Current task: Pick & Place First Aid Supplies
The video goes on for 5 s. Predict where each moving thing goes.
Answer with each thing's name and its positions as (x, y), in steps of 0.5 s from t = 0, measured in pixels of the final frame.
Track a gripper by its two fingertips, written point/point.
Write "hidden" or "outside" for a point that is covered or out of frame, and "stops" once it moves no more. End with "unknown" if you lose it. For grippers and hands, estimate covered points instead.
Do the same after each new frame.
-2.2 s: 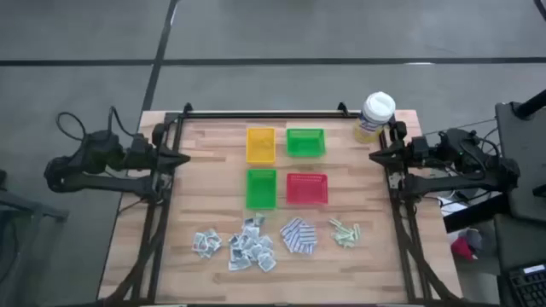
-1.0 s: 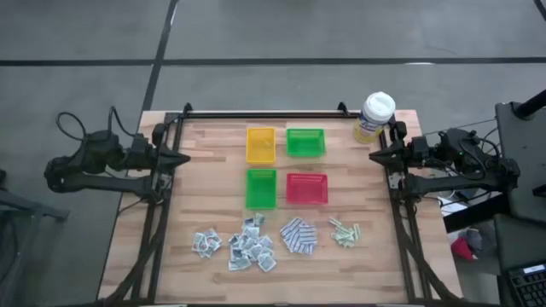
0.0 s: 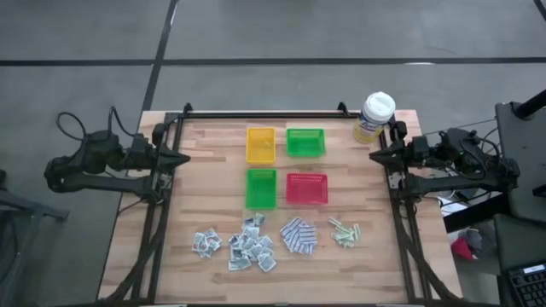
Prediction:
robot's left gripper: (197, 158)/(197, 158) (201, 160)/(201, 160) (212, 171)/(212, 171) (206, 174)/(206, 174) (211, 178)/(211, 179) (211, 178)/(211, 178) (206, 165)/(206, 165) (222, 182)/(222, 182) (228, 201)/(228, 201) (233, 209)/(233, 209) (232, 217)/(232, 217)
robot's right gripper: (369, 157)/(368, 155) (365, 164)/(365, 163) (357, 177)/(357, 175) (354, 180)/(354, 179) (351, 181)/(351, 180) (335, 188)/(334, 187) (344, 179)/(344, 178) (348, 174)/(348, 173) stops

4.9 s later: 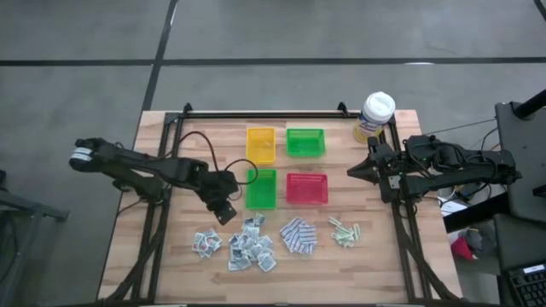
robot's left gripper: (232, 216)/(232, 216) (232, 219)/(232, 219) (233, 220)/(233, 220) (226, 218)/(232, 221) (237, 217)/(242, 220) (242, 217)/(248, 220) stops

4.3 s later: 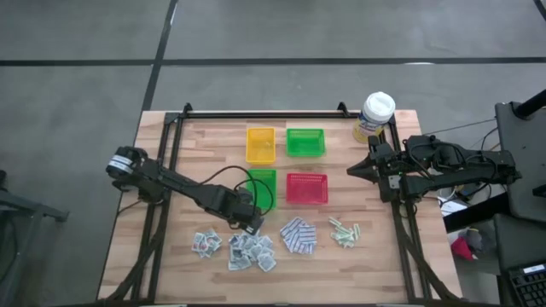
robot's right gripper: (347, 173)/(347, 172) (347, 173)/(347, 172) (345, 177)/(345, 176) (344, 183)/(344, 182) (345, 187)/(345, 186) (349, 187)/(349, 186) (345, 190)/(344, 189) stops

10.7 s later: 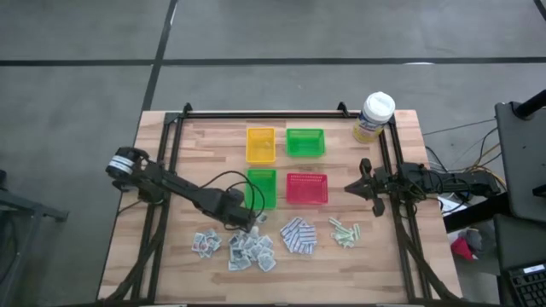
white square wipe packet: (253, 219) (253, 212) (261, 193) (267, 165) (267, 145) (267, 140) hidden hidden hidden hidden (264, 149)
robot's left gripper: (238, 218)/(238, 218) (237, 214)/(237, 214) (261, 194)/(261, 194) (264, 158)/(264, 158) (256, 133)/(256, 133) (259, 135)/(259, 135) (260, 138)/(260, 138) (258, 144)/(258, 144) (260, 145)/(260, 145) stops

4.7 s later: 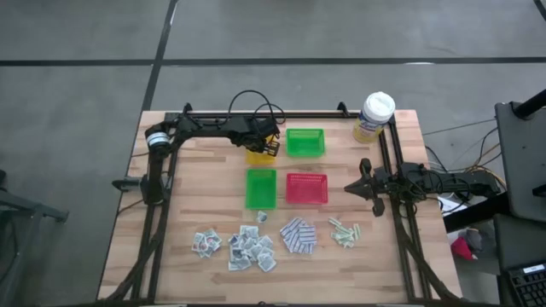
robot's left gripper: (260, 145)/(261, 145) (258, 142)/(264, 144) (252, 146)/(258, 150) (242, 169)/(248, 173) (238, 193)/(245, 195) (235, 211)/(243, 213) (233, 226)/(240, 228) (224, 232)/(230, 235) (231, 233)/(237, 238) stops

